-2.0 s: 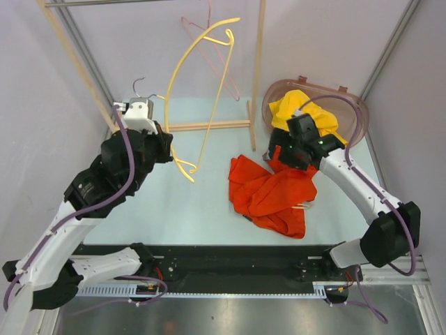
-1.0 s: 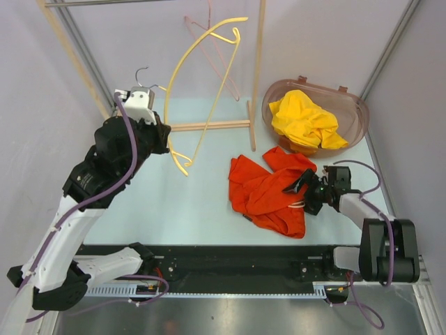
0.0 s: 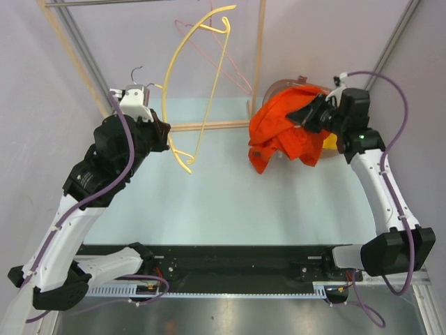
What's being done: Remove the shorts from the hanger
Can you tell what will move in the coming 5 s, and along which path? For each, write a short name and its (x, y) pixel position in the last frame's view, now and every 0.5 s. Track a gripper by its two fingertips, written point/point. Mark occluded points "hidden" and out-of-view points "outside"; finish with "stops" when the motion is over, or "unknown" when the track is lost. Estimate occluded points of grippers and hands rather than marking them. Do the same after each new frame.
orange shorts: (290, 126) (322, 81) (320, 91) (320, 114) (321, 118) stops
yellow hanger: (189, 87) (185, 89) (174, 87) (168, 91) (165, 95) (162, 115) (149, 117) (129, 95) (117, 73) (119, 55) (121, 47)
robot's left gripper: (168, 125)/(168, 125) (161, 123)/(161, 123) (148, 122)/(148, 122) (142, 125)/(142, 125) (139, 129)/(139, 129) (134, 142)/(134, 142) (103, 154)/(103, 154) (101, 112)/(101, 112) (93, 82)/(93, 82) (99, 68)/(99, 68) (105, 64)/(105, 64)
robot's right gripper: (287, 116)/(287, 116) (324, 54)/(324, 55) (325, 67)/(325, 67) (323, 110)/(323, 112) (322, 107)/(332, 127) (326, 124)/(342, 144) (289, 152)/(312, 167) (287, 162)/(313, 174) (297, 133)/(322, 145) (299, 129)/(325, 141) (301, 128)/(326, 140)

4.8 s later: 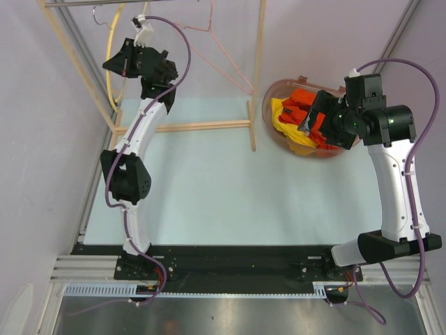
yellow hanger: (121, 48) (121, 46) (122, 45) (126, 47) (136, 58) (139, 62) (141, 55) (145, 48) (150, 44) (144, 44) (142, 45)
robot's left gripper: (105, 65)/(105, 65) (106, 62)/(106, 62) (107, 59)/(107, 59) (111, 59)/(111, 59) (121, 66)/(121, 66) (116, 72)/(116, 72) (120, 65)/(120, 65) (120, 60)/(120, 60) (127, 58)/(127, 58) (118, 57)/(133, 61) (109, 59)/(142, 62)
robot's right gripper: (300, 128)/(326, 140) (301, 128)/(327, 140) (301, 128)/(327, 140) (301, 128)/(326, 140) (295, 131)/(321, 143) (288, 137)/(314, 148) (288, 138)/(314, 149) (288, 137)/(314, 149) (287, 137)/(312, 149) stops

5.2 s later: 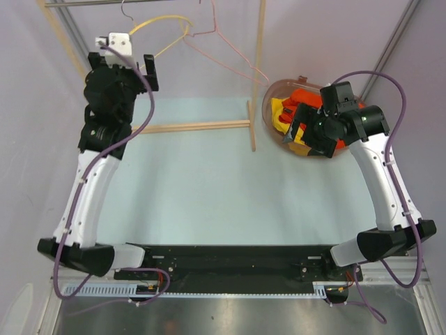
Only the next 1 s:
robot's left gripper: (117, 63)/(150, 65) (190, 160)/(201, 165) (202, 212)/(202, 221)
robot's right gripper: (284, 141)/(308, 153) (246, 170)/(265, 173) (241, 220)/(251, 217)

